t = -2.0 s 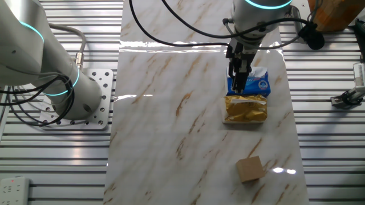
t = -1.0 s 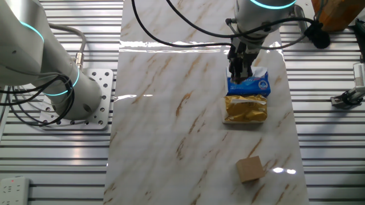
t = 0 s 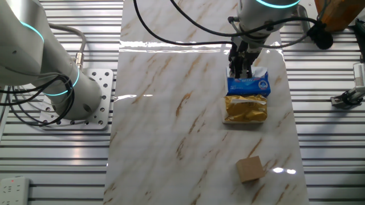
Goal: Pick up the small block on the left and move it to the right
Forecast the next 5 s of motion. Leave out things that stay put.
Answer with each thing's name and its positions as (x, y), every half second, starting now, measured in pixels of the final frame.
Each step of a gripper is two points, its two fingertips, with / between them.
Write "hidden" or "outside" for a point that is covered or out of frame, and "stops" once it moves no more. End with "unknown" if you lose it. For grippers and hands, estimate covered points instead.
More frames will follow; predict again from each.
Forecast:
gripper: (232, 75)/(232, 75) (235, 83)/(235, 83) (251, 113)/(251, 113) (257, 137)/(257, 137) (261, 148)/(261, 148) (260, 150)/(260, 150) stops

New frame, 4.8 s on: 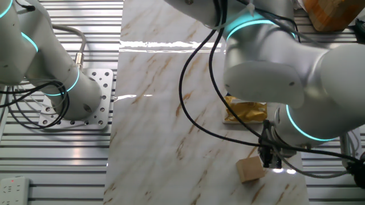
gripper: (260, 152)/(260, 152) (262, 159)/(262, 159) (262, 164)/(262, 164) (262, 164)/(263, 164) (261, 157)/(263, 170) (260, 148)/(266, 179) (257, 148)/(264, 182) (254, 150)/(261, 183) (252, 150)/(260, 183) (252, 150)/(259, 183) (252, 154)/(258, 180)

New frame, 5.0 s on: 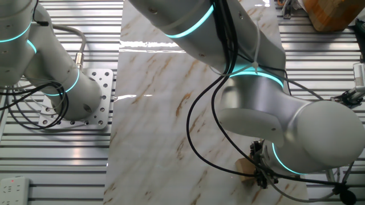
small wooden block: (249, 169) (249, 169) (250, 169) (250, 169) (250, 169) (251, 169) (253, 168) (255, 165) (256, 162) (257, 159) (258, 159)
gripper: (252, 152)/(258, 182) (252, 157)/(256, 177) (253, 157)/(257, 177) (253, 157)/(257, 177) (253, 157)/(257, 177) (254, 157)/(258, 177) (255, 157)/(259, 177) (260, 154)/(264, 175) (263, 150)/(267, 171) (264, 146)/(268, 169) (264, 146)/(268, 168)

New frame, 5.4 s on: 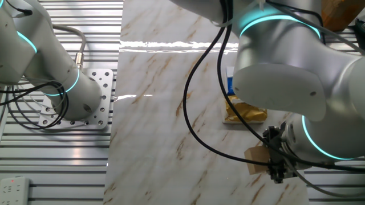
small wooden block: (259, 160) (259, 160) (259, 160) (259, 160) (259, 160) (260, 154) (262, 144) (267, 125) (273, 104) (277, 87) (278, 87)
gripper: (265, 147)/(269, 169) (264, 147)/(269, 169) (264, 147)/(268, 170) (264, 147)/(269, 170) (264, 147)/(269, 170) (264, 147)/(269, 170) (266, 141)/(270, 163) (276, 105)/(278, 125) (284, 77)/(286, 96) stops

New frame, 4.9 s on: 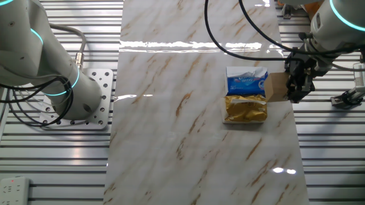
small wooden block: (278, 87) (277, 87) (277, 88) (278, 90) (278, 91) (279, 91) (279, 91) (277, 90) (275, 88) (271, 63) (267, 36)
gripper: (284, 78)/(285, 97) (283, 78)/(285, 97) (282, 78)/(287, 97) (280, 78)/(289, 96) (278, 78)/(290, 96) (279, 78)/(291, 96) (278, 79)/(291, 96) (278, 78)/(291, 96) (277, 75)/(288, 93) (272, 53)/(280, 71) (269, 25)/(275, 41)

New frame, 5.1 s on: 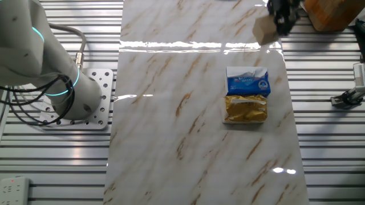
small wooden block: (266, 30) (261, 26) (256, 23) (252, 19) (249, 22) (247, 24) (246, 26) (244, 28) (242, 30) stops
gripper: (268, 20)/(274, 35) (262, 1)/(266, 15) (258, 7)/(262, 20) (254, 13)/(257, 27) (253, 15)/(255, 29) (252, 20)/(252, 33) (250, 22)/(250, 34) (248, 24)/(248, 36) (247, 25)/(247, 37) stops

